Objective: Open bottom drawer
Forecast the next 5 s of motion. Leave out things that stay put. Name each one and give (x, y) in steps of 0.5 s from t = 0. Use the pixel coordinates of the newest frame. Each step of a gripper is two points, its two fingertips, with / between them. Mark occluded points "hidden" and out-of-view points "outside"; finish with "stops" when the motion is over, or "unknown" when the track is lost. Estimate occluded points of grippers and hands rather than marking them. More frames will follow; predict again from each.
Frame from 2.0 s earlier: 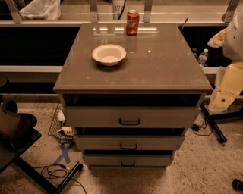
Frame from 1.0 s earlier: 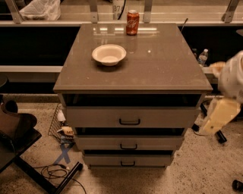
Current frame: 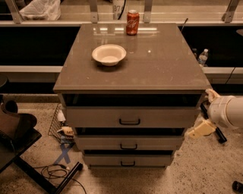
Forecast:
robot gripper with yellow fingers: (206, 90)/(186, 135) (205, 92)/(185, 136) (210, 107)/(194, 154) (214, 129)/(207, 179) (210, 139)/(206, 189) (199, 148)/(198, 192) (180, 161)/(181, 192) (176, 161)/(177, 192) (167, 161)/(167, 192) (159, 160)/(159, 192) (154, 156)/(153, 189)

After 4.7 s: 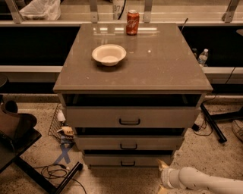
gray drawer with black handle: (128, 158) (128, 158) (128, 158) (128, 158) (128, 158) (128, 159) (128, 159) (128, 160) (128, 162) (128, 163) (128, 164)
robot gripper with yellow fingers: (158, 160)/(158, 192) (153, 154)/(151, 187) (152, 151)/(150, 182) (155, 150)/(152, 179) (155, 151)/(151, 174) (153, 152)/(150, 167) (152, 153)/(150, 164) (152, 154)/(150, 166) (152, 157)/(151, 168) (153, 160)/(152, 170) (154, 162)/(153, 172)

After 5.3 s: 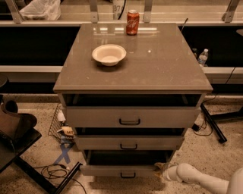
gray drawer with black handle: (128, 165) (128, 166) (128, 166) (128, 168) (128, 170) (128, 174) (128, 176) (128, 174) stops
robot gripper with yellow fingers: (155, 164)/(154, 173) (155, 166)/(155, 175) (156, 167)/(156, 176) (158, 170)/(158, 179) (161, 175)/(160, 184) (165, 183)/(165, 191) (168, 188)/(168, 192) (167, 185)/(167, 192) (166, 186)/(166, 190) (177, 175)/(177, 179) (178, 175)/(178, 178)

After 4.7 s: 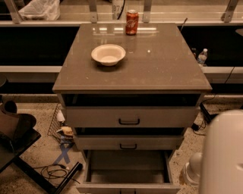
gray drawer with black handle: (128, 173) (128, 173) (128, 173) (128, 173) (128, 173) (128, 173) (128, 173) (128, 173) (128, 176) (128, 178) (128, 179)
robot gripper with yellow fingers: (180, 176)/(180, 180) (177, 174)/(177, 177) (172, 174)/(172, 177) (169, 171)/(169, 175) (166, 170)/(166, 173) (159, 171)/(159, 174) (148, 173)/(148, 175) (148, 175)/(148, 177) (150, 181)/(150, 184) (153, 186)/(153, 189) (158, 189)/(158, 191)

